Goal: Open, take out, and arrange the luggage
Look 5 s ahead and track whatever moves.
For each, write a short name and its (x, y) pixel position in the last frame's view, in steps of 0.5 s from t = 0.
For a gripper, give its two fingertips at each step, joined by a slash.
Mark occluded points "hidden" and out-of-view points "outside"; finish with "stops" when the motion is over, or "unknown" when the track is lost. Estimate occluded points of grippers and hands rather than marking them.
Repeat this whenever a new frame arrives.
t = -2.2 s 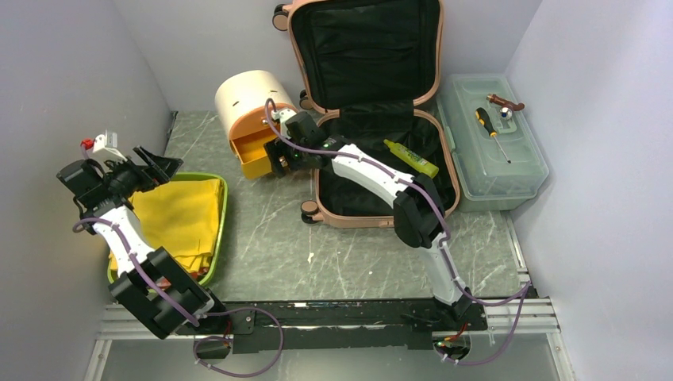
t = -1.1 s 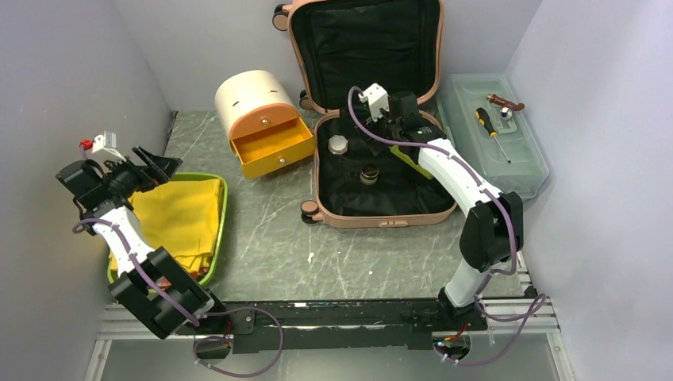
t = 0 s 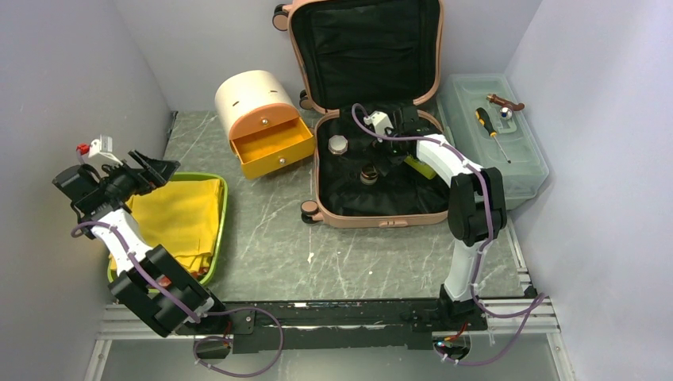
yellow-green bottle: (412, 159) (413, 159) (410, 160) (385, 155) (344, 146) (304, 138) (275, 131) (265, 133) (267, 144) (270, 147) (270, 148)
robot's right gripper: (376, 171)/(394, 153) (408, 163)/(429, 147) (414, 173)/(424, 164) (411, 171)/(418, 163) (374, 151)/(380, 140) (332, 142)/(333, 128) (306, 140)/(304, 126) (294, 139)/(291, 126) (294, 141)/(288, 117) (293, 126)/(296, 100) (309, 114)/(310, 112)

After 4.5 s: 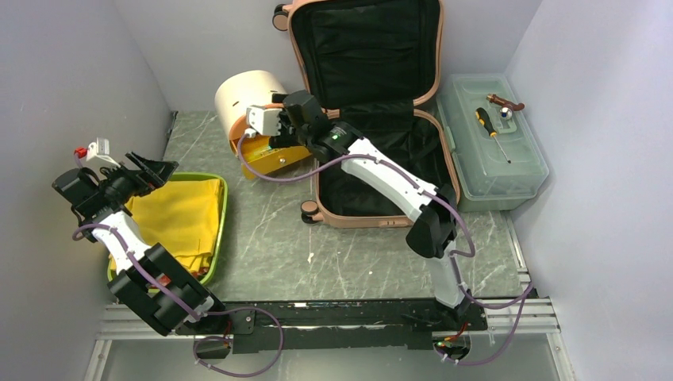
robot's right gripper: (293, 127)/(296, 100) (309, 113)/(310, 111) (301, 130)/(302, 129) (301, 128)/(302, 127) (304, 129)/(305, 128) (305, 132)/(305, 130) (299, 131)/(300, 130) (296, 140)/(300, 128) (294, 141)/(292, 124) (294, 143)/(288, 126) (293, 128)/(289, 112)

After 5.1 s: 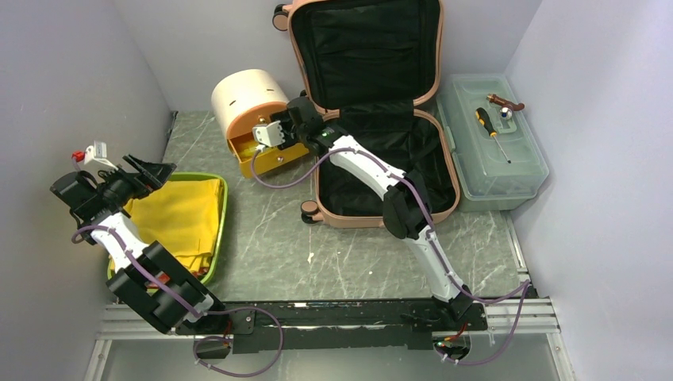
yellow drawer: (270, 148) (270, 148) (270, 148) (267, 144) (263, 137) (261, 132) stops
robot's right gripper: (292, 127)/(289, 112) (286, 126)/(292, 108) (282, 164)/(291, 152) (274, 157)/(280, 151) (269, 145)/(273, 141) (265, 138)/(269, 135) (265, 149)/(276, 139) (268, 158)/(278, 149) (267, 164)/(277, 157) stops

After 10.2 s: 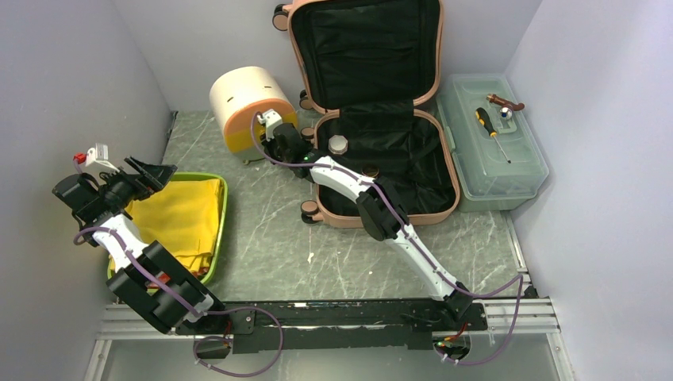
robot's right gripper: (267, 152)/(271, 149) (276, 165)/(278, 164) (265, 156)/(276, 149) (264, 158)/(274, 151) (264, 158)/(274, 152) (264, 158)/(273, 152) (267, 156)/(269, 155) (267, 161)/(274, 156) (268, 165)/(276, 159) (260, 155)/(269, 147) (257, 157)/(265, 150)

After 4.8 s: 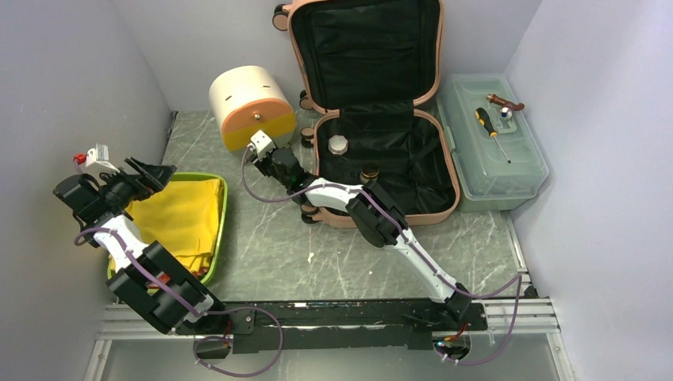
grey-green drawer: (261, 142) (261, 142) (261, 142) (261, 142) (262, 144) (265, 151) (267, 157) stops
robot's left gripper: (156, 174)/(173, 166) (156, 174)/(173, 166) (156, 174)/(174, 166) (156, 174)/(174, 166) (156, 174)/(174, 166) (156, 174)/(173, 166) (155, 172)/(173, 165) (155, 171)/(173, 164) (159, 169)/(180, 163) (166, 164)/(189, 163) (171, 170)/(194, 169)
robot's right gripper: (257, 157)/(265, 150) (259, 157)/(268, 150) (262, 153)/(270, 146) (264, 155)/(269, 150) (265, 154)/(269, 151) (271, 165)/(275, 161) (276, 184)/(279, 180) (277, 196)/(287, 181) (341, 139)/(357, 119) (378, 171)/(392, 155) (366, 183)/(379, 165)

